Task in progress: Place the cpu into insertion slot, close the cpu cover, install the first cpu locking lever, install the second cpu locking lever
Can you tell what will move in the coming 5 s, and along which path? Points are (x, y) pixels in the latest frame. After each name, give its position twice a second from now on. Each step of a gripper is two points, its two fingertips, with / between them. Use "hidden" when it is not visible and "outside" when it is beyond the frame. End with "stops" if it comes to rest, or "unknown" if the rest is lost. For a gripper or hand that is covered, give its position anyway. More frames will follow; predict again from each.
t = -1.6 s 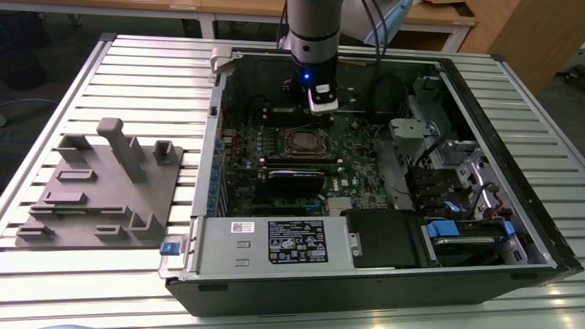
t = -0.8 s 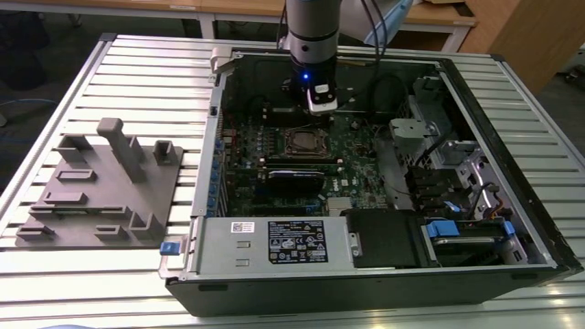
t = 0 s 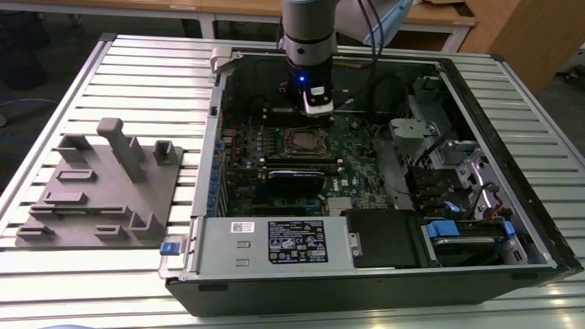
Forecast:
gripper: (311, 123)/(311, 123) (311, 124)/(311, 124) (311, 124)/(311, 124) (311, 122)/(311, 122) (312, 117)/(312, 117) (313, 113)/(313, 113) (314, 109)/(314, 109) (314, 106)/(314, 106) stops

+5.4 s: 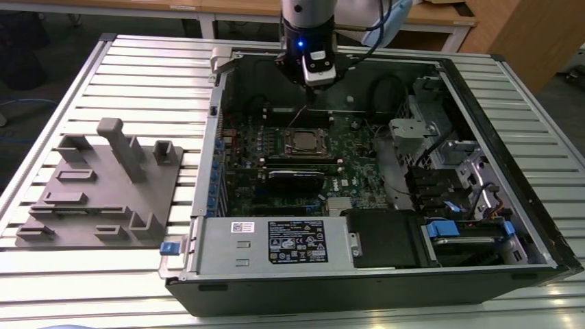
gripper: (312, 101)/(312, 101) (310, 101)/(310, 100) (306, 101)/(306, 101) (304, 103)/(304, 103) (304, 105)/(303, 105) (304, 107)/(304, 107) (305, 110)/(305, 110) (305, 110)/(305, 110) (307, 112)/(307, 112) (311, 115)/(311, 115) (312, 116)/(312, 116)

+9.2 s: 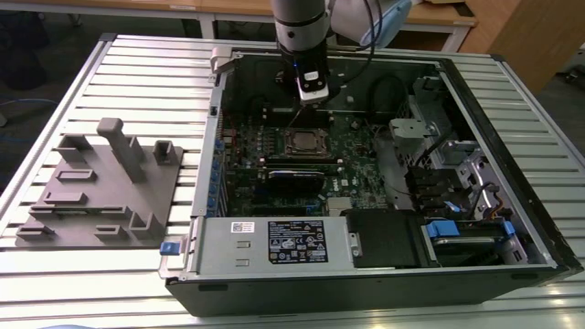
gripper: (311, 114)/(311, 114) (312, 110)/(312, 110) (313, 106)/(313, 106) (313, 102)/(313, 102) (314, 99)/(314, 99) (311, 99)/(311, 99) (306, 100)/(306, 100) (303, 103)/(303, 103) (302, 106)/(302, 106) (302, 109)/(302, 109) (303, 111)/(303, 111)

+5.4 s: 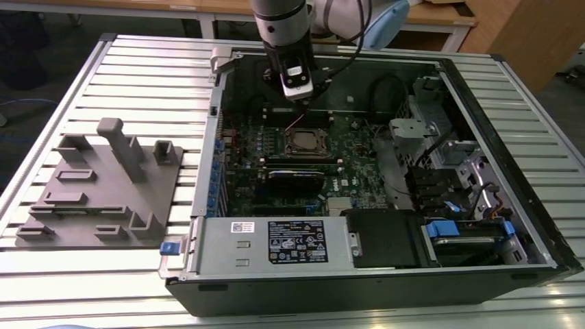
gripper: (303, 111)/(303, 111) (304, 113)/(304, 113) (307, 116)/(307, 116) (309, 119)/(309, 119) (310, 121)/(310, 121) (311, 124)/(311, 124) stops

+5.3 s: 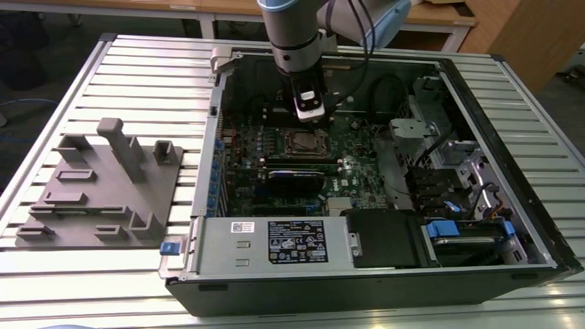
gripper: (312, 129)/(312, 129) (312, 128)/(312, 128) (312, 127)/(312, 127) (312, 126)/(312, 126) (313, 122)/(312, 122) (313, 120)/(313, 120) (313, 120)/(313, 120) (309, 122)/(308, 122) (302, 124)/(302, 124) stops

